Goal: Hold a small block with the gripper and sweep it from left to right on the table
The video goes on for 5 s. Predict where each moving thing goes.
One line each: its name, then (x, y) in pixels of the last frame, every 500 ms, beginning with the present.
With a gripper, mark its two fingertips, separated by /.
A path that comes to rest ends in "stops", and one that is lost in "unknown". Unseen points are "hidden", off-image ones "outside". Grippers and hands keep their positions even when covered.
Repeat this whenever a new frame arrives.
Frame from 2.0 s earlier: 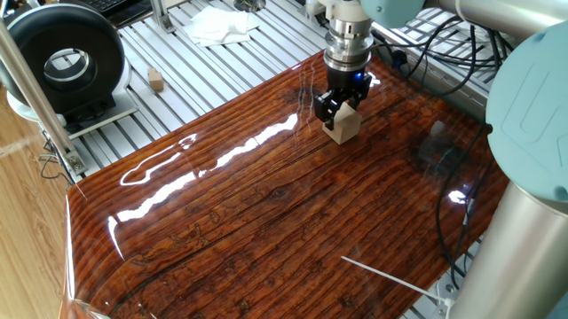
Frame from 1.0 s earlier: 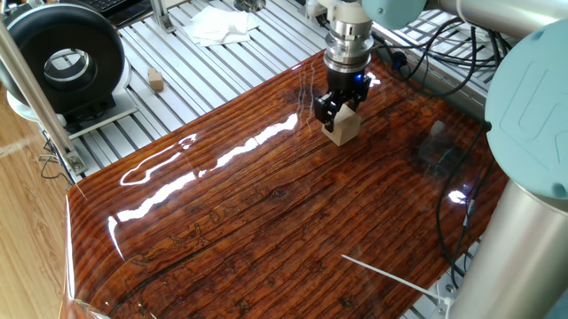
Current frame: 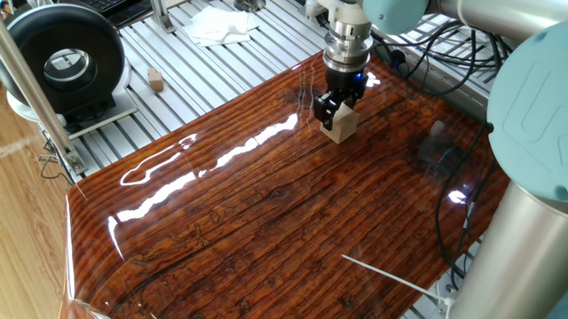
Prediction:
small wooden block: (339, 122) (339, 121) (339, 121) (338, 121) (335, 120) (328, 114) (326, 114) (325, 115) (327, 118) stops
gripper: (334, 122)/(335, 122) (335, 121)/(335, 121) (334, 121)/(334, 120) (332, 121)/(333, 121) (327, 119)/(327, 119) (324, 113)/(325, 113) (320, 113)/(320, 112) (319, 114)/(320, 114) (323, 118)/(323, 117) stops

